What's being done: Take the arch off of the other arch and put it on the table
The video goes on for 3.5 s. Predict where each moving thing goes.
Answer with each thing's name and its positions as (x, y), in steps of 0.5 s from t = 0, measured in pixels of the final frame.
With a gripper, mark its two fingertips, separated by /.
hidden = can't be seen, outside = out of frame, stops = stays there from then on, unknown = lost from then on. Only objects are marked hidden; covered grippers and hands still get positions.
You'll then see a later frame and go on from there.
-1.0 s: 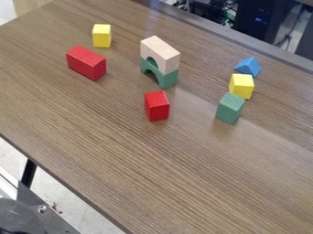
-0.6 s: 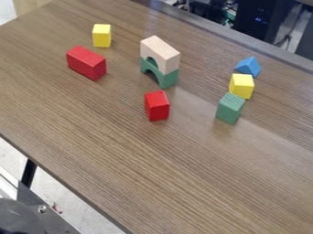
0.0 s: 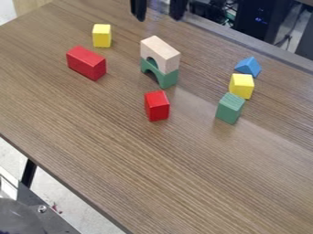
natural wood arch block: (160, 54) (160, 54) (160, 54) (160, 53) (160, 52) (161, 16) (162, 22) (153, 35)
black robot gripper: (140, 21)/(177, 20) (148, 37)/(181, 34) (144, 49)/(176, 46) (148, 54)/(171, 51) (150, 55)/(170, 50) (152, 19)/(168, 14) (155, 25)/(167, 19) (145, 38)/(159, 31)

